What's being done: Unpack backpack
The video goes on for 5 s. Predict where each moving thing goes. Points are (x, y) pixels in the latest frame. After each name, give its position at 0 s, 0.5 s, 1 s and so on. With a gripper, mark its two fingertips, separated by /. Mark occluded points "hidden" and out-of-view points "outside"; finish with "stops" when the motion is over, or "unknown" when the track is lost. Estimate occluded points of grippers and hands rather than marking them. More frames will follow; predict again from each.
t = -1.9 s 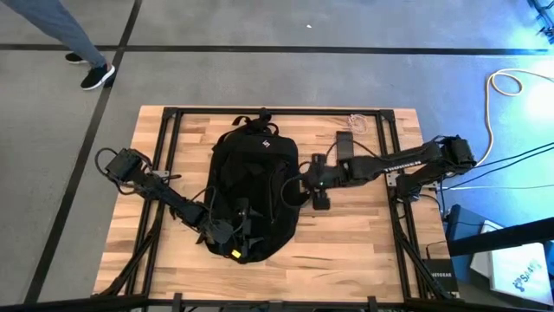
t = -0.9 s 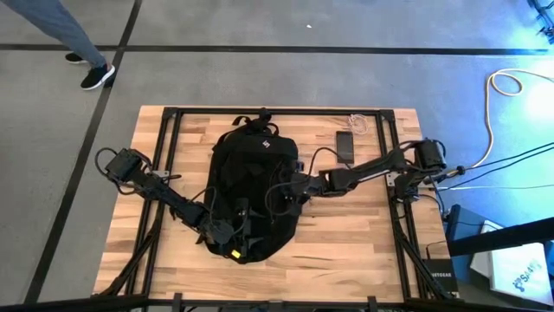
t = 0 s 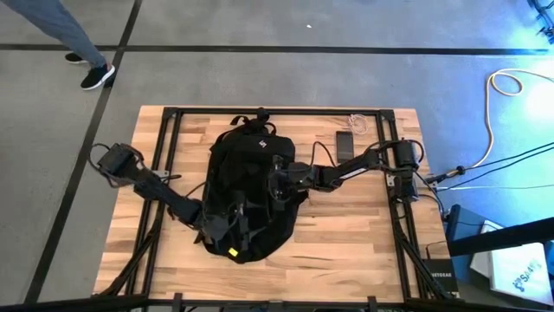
black backpack: (252, 192) (249, 193) (244, 195) (243, 196) (243, 196) (244, 196) (246, 196) (250, 197) (251, 197) (249, 199) (246, 201)
robot's left gripper: (265, 208)/(266, 227) (246, 190)/(250, 207) (249, 194)/(253, 212) (249, 195)/(252, 213) stops
robot's right gripper: (255, 185)/(255, 182) (253, 185)/(253, 182) (239, 188)/(239, 185) (247, 193)/(246, 190) (254, 200)/(252, 182) (277, 196)/(277, 175) (262, 196)/(263, 179) (286, 194)/(286, 177) (282, 188)/(284, 171) (272, 208)/(271, 193) (278, 203)/(277, 186)

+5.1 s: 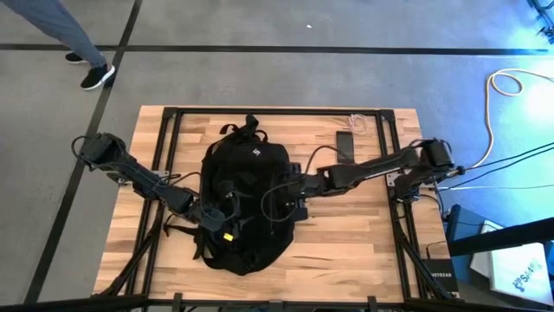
black backpack: (246, 202) (246, 202) (254, 201) (261, 200) (261, 200) (261, 200) (261, 198) (261, 195) (261, 192) (262, 192) (264, 200)
robot's left gripper: (252, 198)/(254, 216) (251, 199)/(253, 217) (251, 203)/(252, 222) (248, 227)/(243, 246) (241, 245)/(234, 263) (254, 238)/(250, 254) (257, 227)/(254, 243) (257, 228)/(255, 238) (256, 231)/(256, 232) (258, 221)/(258, 222) (253, 216)/(253, 216)
robot's right gripper: (280, 201)/(279, 185) (268, 207)/(268, 191) (288, 203)/(287, 187) (298, 210)/(296, 193) (300, 240)/(294, 224) (296, 242)/(290, 226) (296, 253)/(290, 237) (294, 235)/(289, 223) (289, 231)/(289, 230) (291, 225)/(291, 225) (288, 234)/(288, 233)

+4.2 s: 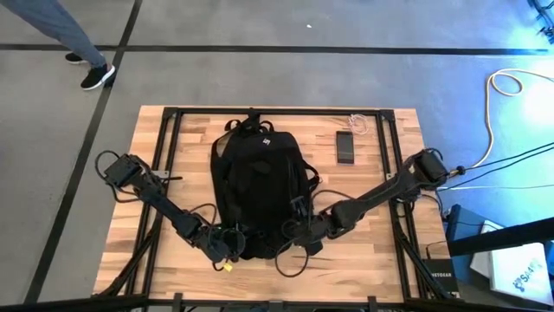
black backpack: (261, 191) (263, 194) (263, 206) (259, 232) (257, 242) (258, 243) (260, 241) (262, 239) (263, 247) (262, 270) (260, 279)
robot's left gripper: (257, 228)/(257, 229) (258, 220)/(258, 220) (248, 215)/(248, 216) (238, 228)/(238, 229) (232, 207)/(232, 208) (231, 221)/(230, 224) (237, 241)/(236, 244) (249, 230)/(249, 231) (241, 215)/(240, 216) (231, 256)/(230, 257) (237, 250)/(236, 252)
robot's right gripper: (291, 227)/(290, 226) (290, 227)/(290, 227) (289, 240)/(289, 240) (294, 264)/(293, 263) (299, 257)/(299, 257) (304, 261)/(304, 261) (314, 284)/(314, 284) (308, 264)/(308, 264) (303, 269)/(303, 268) (306, 298)/(306, 298) (299, 293)/(299, 292)

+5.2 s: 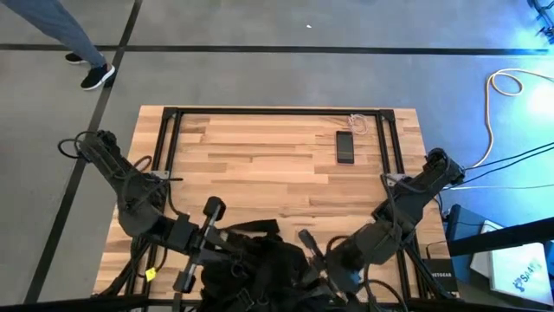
black backpack: (259, 278) (260, 264) (249, 188) (257, 144) (265, 151) (272, 157) (282, 164) (291, 166) (293, 167) (293, 170) (293, 174)
robot's left gripper: (239, 253)/(239, 254) (232, 245)/(232, 245) (245, 151)/(245, 151) (251, 94)/(251, 94) (253, 103)/(253, 103) (269, 121)/(269, 121) (281, 135)/(281, 135) (268, 132)/(269, 136) (243, 171)/(242, 177) (253, 174)/(253, 179) (259, 183)/(259, 190)
robot's right gripper: (295, 298)/(295, 298) (278, 285)/(278, 285) (264, 180)/(264, 180) (280, 115)/(280, 115) (295, 118)/(295, 118) (308, 129)/(308, 129) (320, 141)/(320, 141) (326, 142)/(326, 142) (325, 144)/(325, 143) (322, 147)/(324, 146) (309, 153)/(317, 140)

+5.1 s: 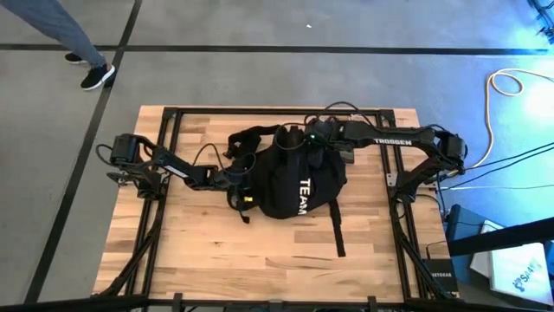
robot's left gripper: (259, 183)/(259, 190) (261, 185)/(261, 190) (269, 194)/(269, 194) (268, 183)/(268, 183) (263, 177)/(263, 177) (262, 178)/(262, 178) (259, 194)/(259, 194) (241, 211)/(241, 211) (246, 224)/(245, 226) (270, 213)/(268, 225) (274, 197)/(272, 208)
robot's right gripper: (310, 150)/(320, 134) (316, 145)/(328, 125) (317, 188)/(321, 166) (316, 222)/(314, 198) (293, 226)/(288, 204) (287, 218)/(283, 199) (288, 207)/(288, 206) (272, 192)/(272, 192) (285, 206)/(285, 205) (301, 208)/(301, 199) (308, 207)/(309, 196)

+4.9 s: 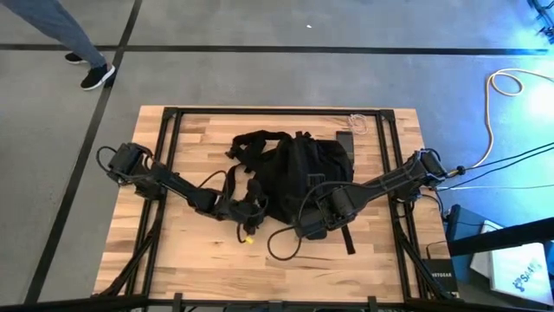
black backpack: (299, 179) (300, 176) (284, 185) (256, 204) (252, 205) (256, 206) (261, 209) (266, 209) (273, 201) (278, 198) (281, 198)
robot's left gripper: (274, 197)/(272, 210) (277, 202)/(277, 202) (276, 184)/(276, 184) (254, 166)/(254, 166) (231, 181)/(231, 181) (246, 181)/(247, 185) (224, 188)/(223, 203) (230, 204)/(231, 216) (237, 189)/(240, 200) (250, 189)/(252, 202) (218, 193)/(220, 206)
robot's right gripper: (305, 208)/(305, 197) (316, 213)/(316, 201) (333, 225)/(333, 214) (330, 227)/(331, 215) (320, 215)/(321, 204) (284, 232)/(281, 221) (269, 207)/(268, 196) (293, 191)/(292, 182) (310, 192)/(310, 182) (295, 197)/(295, 186) (264, 200)/(264, 188)

